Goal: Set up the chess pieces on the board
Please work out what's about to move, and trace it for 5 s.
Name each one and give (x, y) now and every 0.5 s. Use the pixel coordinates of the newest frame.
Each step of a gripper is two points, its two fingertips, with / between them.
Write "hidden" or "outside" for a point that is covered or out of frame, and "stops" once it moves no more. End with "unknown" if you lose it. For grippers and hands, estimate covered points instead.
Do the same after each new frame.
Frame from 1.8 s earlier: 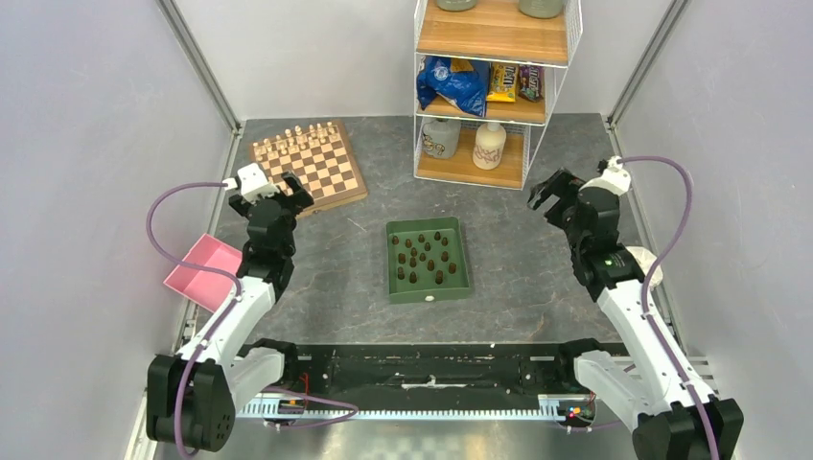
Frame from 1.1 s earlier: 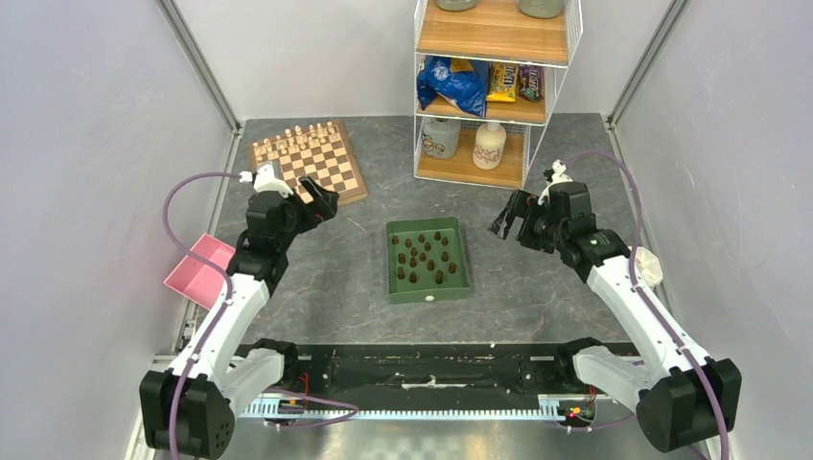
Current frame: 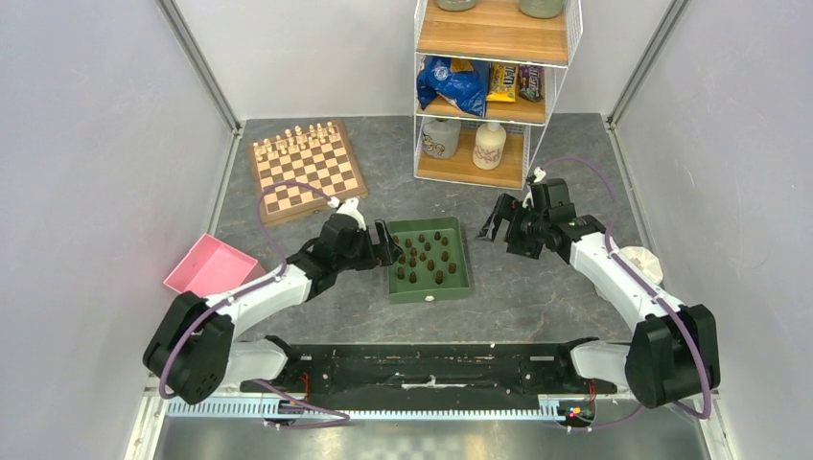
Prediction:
green tray: (427, 260) (427, 260) (443, 260) (457, 259) (465, 259) (468, 257) (471, 256) (476, 251) stops
dark chess pawn: (395, 240) hidden hidden hidden hidden hidden hidden hidden hidden hidden (447, 226)
dark chess pawn: (408, 243) (408, 243) (422, 243) (436, 243) (443, 242) (445, 241) (448, 239) (454, 234) (459, 230) stops
robot's left gripper: (373, 254)/(402, 250) (387, 255)/(414, 251) (400, 255)/(426, 251) (417, 256)/(443, 252) (424, 255)/(450, 250) (426, 254)/(452, 250) (429, 253)/(454, 249) (435, 248)/(461, 243) (441, 244)/(466, 240) (424, 237)/(453, 234) (315, 195)/(345, 179)
robot's right gripper: (478, 236)/(505, 248) (477, 236)/(504, 248) (480, 233)/(508, 245) (485, 231)/(515, 244) (493, 243)/(514, 251) (498, 245)/(507, 248) (501, 241)/(502, 241) (508, 237)/(508, 237) (512, 232)/(515, 232) (505, 218)/(522, 221) (434, 193)/(452, 194)

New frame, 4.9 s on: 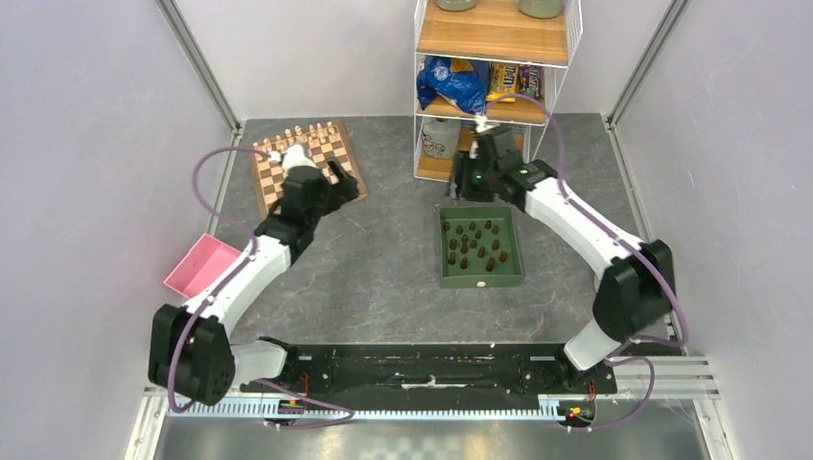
wooden chessboard: (309, 172) (309, 172) (309, 172) (309, 172) (309, 172) (309, 172) (312, 175) (320, 184) (329, 197) (340, 216) (350, 228)
robot's left gripper: (327, 195)/(358, 180) (265, 211)/(290, 188) (253, 211)/(274, 186) (252, 210)/(272, 186) (256, 215)/(274, 194) (260, 215)/(271, 202) (264, 218)/(272, 209) (275, 229)/(282, 221) (285, 244)/(293, 236) (292, 262)/(301, 255) (298, 275)/(307, 268)
robot's right gripper: (447, 194)/(465, 195) (368, 192)/(387, 190) (350, 178)/(374, 177) (346, 178)/(366, 177) (351, 181)/(367, 181) (354, 181)/(365, 182) (360, 183)/(367, 183) (370, 190)/(376, 190) (380, 203)/(388, 203) (391, 225)/(400, 225) (399, 245)/(410, 244)

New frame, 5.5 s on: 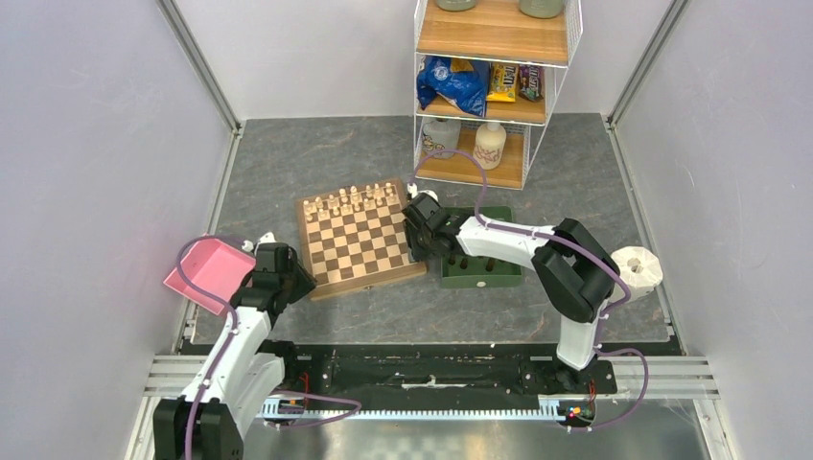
robot's left gripper: (307, 286)/(316, 280) (307, 289)/(319, 280) (303, 273)/(318, 261) (294, 242)/(316, 230) (287, 246)/(311, 237) (285, 245)/(309, 236) (283, 245)/(309, 235) (277, 246)/(310, 233) stops
robot's right gripper: (409, 259)/(421, 256) (407, 265)/(424, 260) (390, 243)/(409, 237) (440, 202)/(457, 200) (455, 215)/(462, 214) (448, 218)/(454, 217) (444, 221)/(450, 220) (443, 222)/(449, 221) (443, 223)/(449, 222) (445, 224)/(448, 224) (450, 211)/(452, 211)

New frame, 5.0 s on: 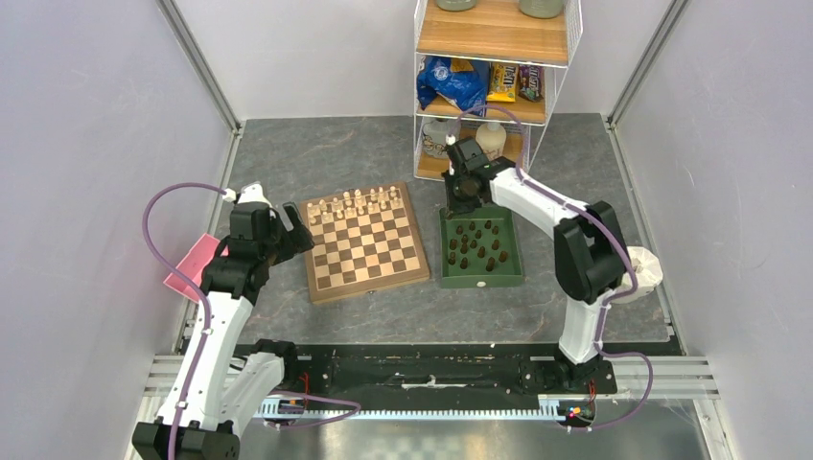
dark chess pawn: (448, 216) (437, 212) (437, 215) (437, 215) (435, 216) (420, 225) (364, 243) (338, 260) (333, 266) stops
robot's left gripper: (275, 247)/(309, 233) (288, 272)/(318, 252) (302, 281)/(328, 259) (308, 280)/(333, 259) (315, 280)/(338, 259) (306, 269)/(331, 248) (256, 253)/(288, 229) (229, 267)/(260, 240) stops
robot's right gripper: (450, 213)/(451, 213) (438, 207)/(440, 207) (437, 211)/(438, 210) (437, 211)/(438, 211) (436, 211)/(437, 211) (422, 220)/(423, 220) (367, 238)/(368, 237) (333, 257)/(334, 256) (335, 265)/(336, 265) (329, 269)/(331, 268) (324, 274)/(333, 267)

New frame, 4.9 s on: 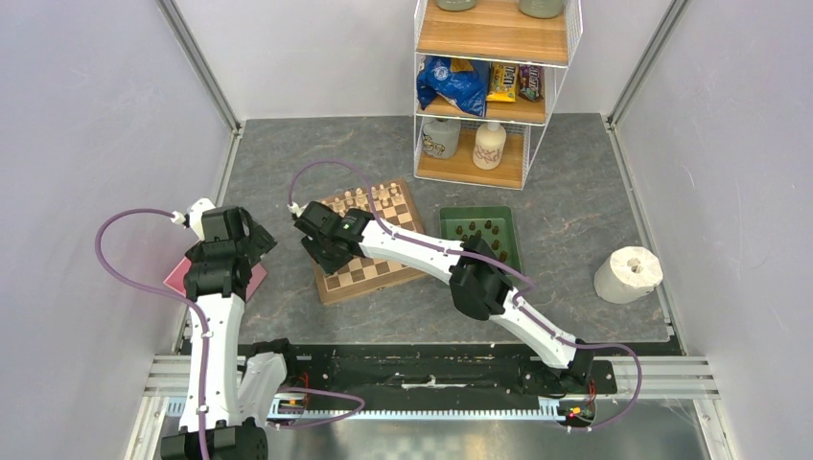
dark chess pawn: (459, 230) (459, 230) hidden (459, 230) (459, 230) (459, 230) (459, 230) (459, 230) (457, 227) (452, 224) (389, 234)
robot's right gripper: (325, 273)/(333, 267) (324, 271)/(346, 256) (386, 213)/(419, 205) (453, 198)/(482, 198) (466, 219)/(476, 220) (451, 224)/(461, 224) (454, 228)/(462, 228) (455, 225)/(461, 225) (458, 225)/(460, 225) (456, 220)/(457, 220) (385, 230)/(386, 230)

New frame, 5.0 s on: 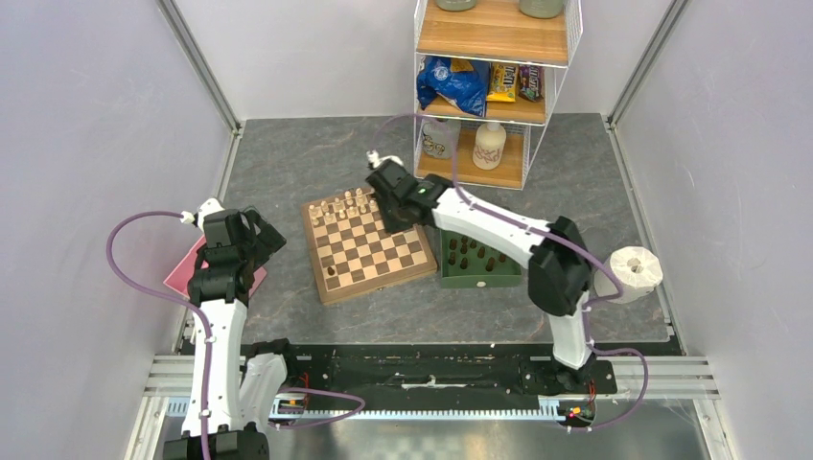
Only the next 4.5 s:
dark chess pawn: (391, 233) (348, 258) (345, 262) stops
robot's right gripper: (391, 227)/(392, 226) (349, 255)/(350, 254) (346, 260)/(347, 259) (343, 263)/(344, 262) (342, 265)/(343, 264) (338, 267)/(346, 262) (359, 240)/(370, 234) (463, 211)/(474, 211) (468, 218)/(477, 219) (470, 222)/(478, 222)

